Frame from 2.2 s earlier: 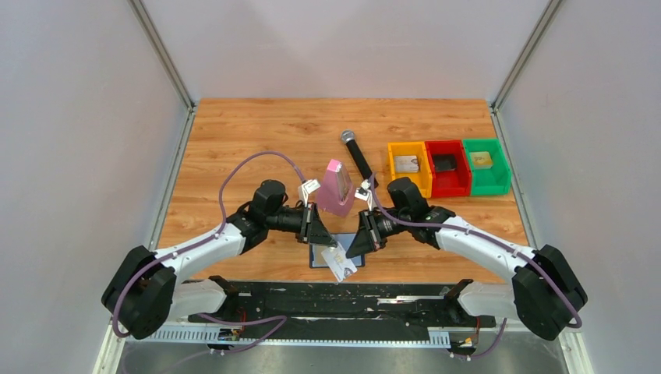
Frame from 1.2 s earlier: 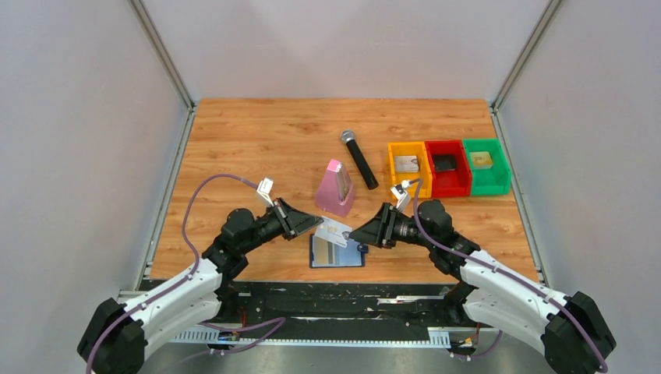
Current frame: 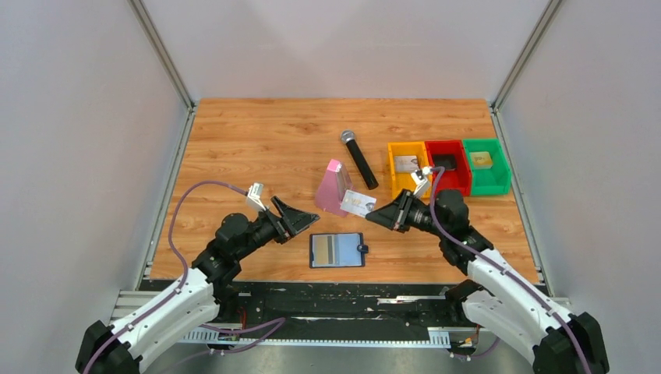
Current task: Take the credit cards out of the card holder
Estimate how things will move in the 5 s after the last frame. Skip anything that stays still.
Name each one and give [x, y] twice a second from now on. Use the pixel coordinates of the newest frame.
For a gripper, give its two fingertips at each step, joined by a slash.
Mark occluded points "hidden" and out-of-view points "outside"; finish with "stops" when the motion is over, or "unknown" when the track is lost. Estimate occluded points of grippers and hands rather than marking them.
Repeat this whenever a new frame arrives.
silver-white credit card: [357, 204] [404, 164] [409, 162] [408, 162] [407, 160] [407, 159] [407, 160] [407, 163] hidden [407, 163] [407, 163]
robot's left gripper: [308, 223]/[318, 215] [299, 218]/[317, 218] [295, 222]/[315, 226] [296, 222]/[316, 226] [297, 222]/[317, 226] [297, 225]/[317, 228] [295, 231]/[315, 232] [295, 246]/[315, 244] [293, 248]/[314, 248] [282, 226]/[304, 229] [256, 217]/[279, 219]
robot's right gripper: [366, 215]/[367, 215] [410, 175]/[410, 175] [416, 167]/[417, 168] [413, 167]/[414, 167] [413, 164]/[414, 165] [416, 160]/[419, 161] [419, 153]/[423, 155] [423, 149]/[428, 153] [380, 184]/[390, 186] [333, 234]/[353, 234] [312, 250]/[333, 247]

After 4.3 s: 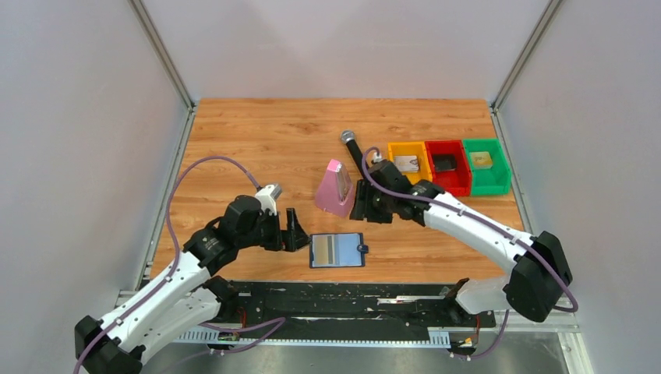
robot's left gripper: [290, 238]/[311, 240] [264, 219]/[287, 221] [255, 218]/[278, 220] [254, 218]/[277, 219] [253, 219]/[277, 219] [259, 222]/[282, 221] [268, 233]/[287, 229] [283, 242]/[295, 239] [298, 244]/[302, 243] [306, 246]/[307, 245] [312, 249]/[313, 249]
robot's right gripper: [352, 216]/[367, 218] [316, 249]/[337, 247] [313, 251]/[335, 248] [316, 253]/[338, 249] [316, 253]/[336, 250] [315, 252]/[333, 249] [313, 252]/[331, 250] [313, 252]/[330, 252] stops

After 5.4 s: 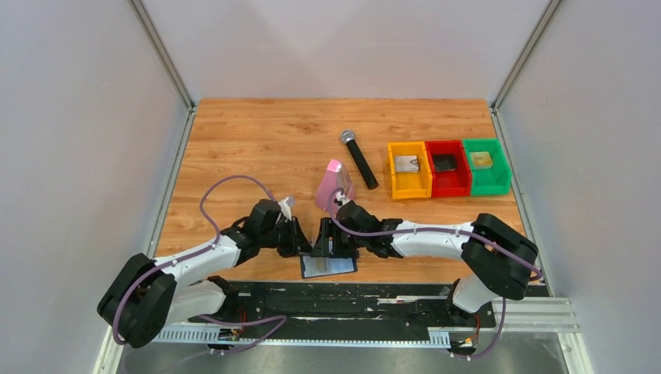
gold credit card: [319, 258] [326, 258] [333, 257] [338, 257] [338, 257] [337, 257] [336, 257] [336, 257] [335, 257] [329, 255] [323, 253]
robot's left gripper: [315, 252]/[315, 252] [324, 247]/[324, 246] [330, 249]/[331, 249] [325, 249]/[327, 248] [323, 249]/[328, 248] [322, 251]/[328, 249] [326, 251]/[330, 249] [329, 250]/[329, 250] [329, 250]/[329, 250] [321, 249]/[321, 249] [315, 246]/[315, 246]
robot's right gripper: [312, 254]/[328, 255] [325, 246]/[339, 246] [336, 240]/[347, 240] [335, 245]/[343, 245] [341, 252]/[348, 252] stops

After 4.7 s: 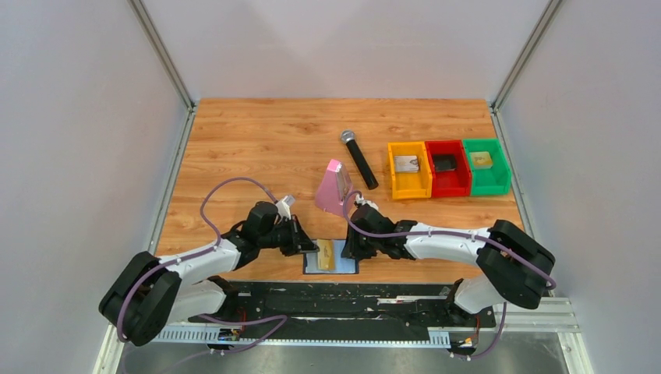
gold credit card: [325, 254] [321, 253] [329, 255] [331, 256] [333, 256] [379, 220] [424, 185] [475, 161] [486, 157] stops
robot's left gripper: [318, 248]/[318, 248] [315, 246]/[315, 246] [322, 249]/[322, 249] [325, 250]/[325, 250] [325, 250]/[325, 250] [317, 242]/[329, 245] [310, 238]/[325, 242] [309, 237]/[324, 242] [311, 237]/[325, 241] [311, 234]/[326, 238] [313, 231]/[328, 235]
robot's right gripper: [342, 254]/[347, 254] [341, 246]/[348, 244] [344, 242]/[350, 238] [340, 247]/[345, 243] [340, 244]/[340, 244] [354, 227]/[355, 226] [419, 186]/[420, 186] [491, 160]/[492, 161] [503, 154]/[504, 155] [498, 149]/[499, 149] [490, 155]/[491, 155]

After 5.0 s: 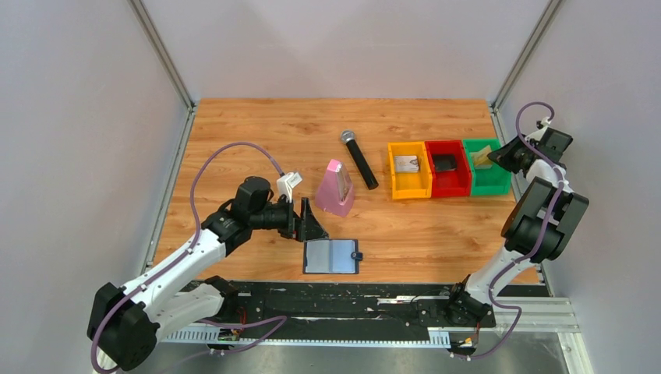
robot's left gripper: [313, 231]/[328, 235] [312, 231]/[328, 235] [312, 231]/[328, 235] [310, 229]/[326, 233] [294, 234]/[316, 234] [282, 238]/[306, 236] [273, 236]/[297, 232] [260, 234]/[284, 226] stops
robot's right gripper: [490, 154]/[491, 155] [490, 152]/[491, 154] [492, 148]/[496, 152] [495, 147]/[498, 152] [483, 142]/[487, 147] [411, 168]/[420, 172] [336, 231]/[352, 231] [313, 246]/[335, 245] [310, 249]/[333, 249] stops

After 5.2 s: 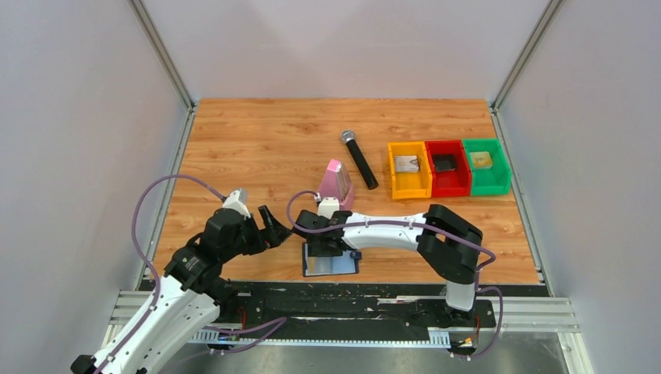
robot's left gripper: [268, 238]/[290, 231] [288, 249]/[301, 245] [306, 249]/[308, 248] [303, 248]/[308, 247] [275, 238]/[296, 232] [255, 240]/[278, 229] [254, 241]/[277, 230] [257, 242]/[280, 232] [256, 241]/[278, 231] [274, 241]/[290, 235] [296, 243]/[299, 242]
robot's right gripper: [316, 251]/[329, 251] [319, 250]/[331, 250] [320, 248]/[330, 249] [342, 244]/[355, 246] [316, 242]/[337, 244] [307, 249]/[331, 249] [310, 250]/[331, 249] [308, 250]/[330, 249] [311, 250]/[329, 249] stops

